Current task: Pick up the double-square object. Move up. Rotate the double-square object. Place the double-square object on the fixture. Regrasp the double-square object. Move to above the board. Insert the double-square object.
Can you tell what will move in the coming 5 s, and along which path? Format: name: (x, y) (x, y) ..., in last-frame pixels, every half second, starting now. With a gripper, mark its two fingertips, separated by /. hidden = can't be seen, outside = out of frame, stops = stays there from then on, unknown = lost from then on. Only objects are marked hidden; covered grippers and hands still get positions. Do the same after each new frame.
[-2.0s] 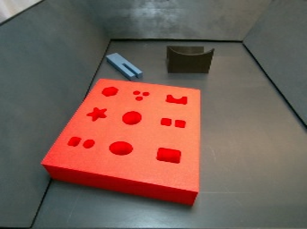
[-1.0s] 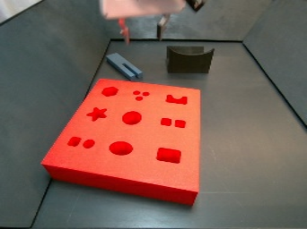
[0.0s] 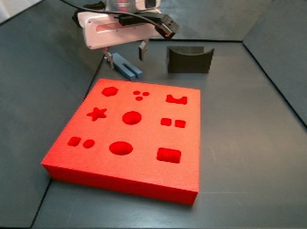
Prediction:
blue two-pronged block: (125, 66) (126, 66) (127, 66) (128, 65) (128, 58) (132, 45) (136, 35) (137, 28) stops
gripper: (141, 61)/(115, 67) (139, 65)/(115, 71) (133, 66)/(122, 69) (133, 66)/(122, 69) (135, 61)/(124, 64) (134, 49)/(123, 52) (143, 26)/(132, 28) (143, 28)/(131, 29) (143, 29)/(131, 29) (142, 30)/(132, 28) (141, 31)/(133, 27)

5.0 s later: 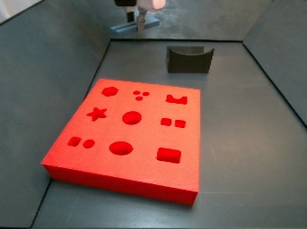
blue two-pronged block: (135, 26) (136, 26) (136, 26) (136, 26) (137, 27) (138, 28) (138, 29) (136, 29) (135, 41) (136, 53) (137, 57)
gripper: (141, 31)/(133, 27) (139, 31)/(135, 27) (137, 32)/(137, 27) (135, 32)/(139, 27) (133, 31)/(141, 27) (132, 31)/(143, 28) (131, 30)/(143, 28) (131, 29)/(143, 29) (131, 42)/(143, 42) (132, 54)/(143, 54) (126, 57)/(151, 56)

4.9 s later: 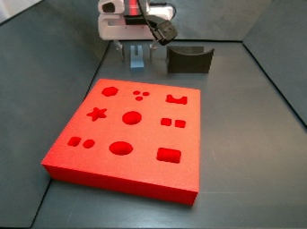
gripper: (126, 59)/(151, 58) (125, 46)/(151, 45) (124, 31)/(151, 30) (123, 33)/(150, 29) (126, 36)/(147, 28) (129, 37)/(144, 27) (134, 38)/(139, 26) (139, 38)/(135, 26) (143, 37)/(131, 27) (147, 35)/(127, 28) (150, 34)/(124, 30)

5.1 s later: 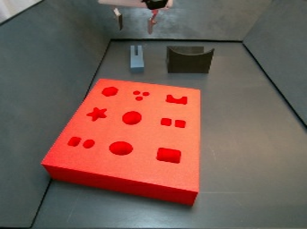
blue two-pronged block: (137, 57) (137, 57) (137, 57) (137, 57) (137, 48) (136, 39) (135, 30) (139, 19) (143, 7) (154, 9) (174, 16)
gripper: (150, 33)/(124, 30) (151, 32)/(123, 32) (150, 44)/(123, 44) (150, 56)/(124, 55) (144, 59)/(133, 58) (144, 47)/(132, 46) (144, 31)/(132, 31) (143, 13)/(130, 13) (149, 4)/(135, 5) (165, 12)/(150, 14) (180, 17)/(166, 20)

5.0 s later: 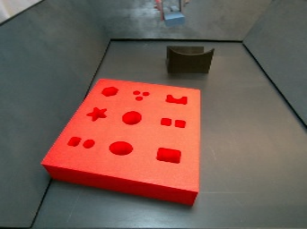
blue two-pronged block: (174, 16) (190, 9) (192, 6) (192, 6) (193, 12) (193, 32) (192, 51) stops
gripper: (180, 17)/(166, 20) (195, 10)/(180, 13) (203, 6)/(188, 8) (203, 6)/(188, 7) (201, 15)/(187, 15) (199, 39)/(185, 39) (198, 54)/(185, 54) (207, 51)/(178, 50) (212, 30)/(181, 28) (220, 11)/(186, 8) outside

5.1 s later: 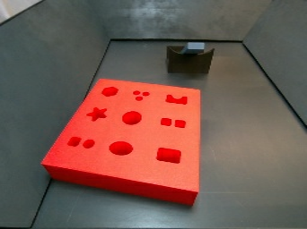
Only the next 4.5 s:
blue two-pronged block: (192, 51) (192, 51) (192, 51) (192, 51) (192, 51) (192, 51) (192, 51) hidden hidden (203, 29)
gripper: outside outside outside outside outside outside (214, 18)/(181, 17) (210, 41)/(179, 42) (200, 54)/(187, 54) (211, 34)/(197, 33)

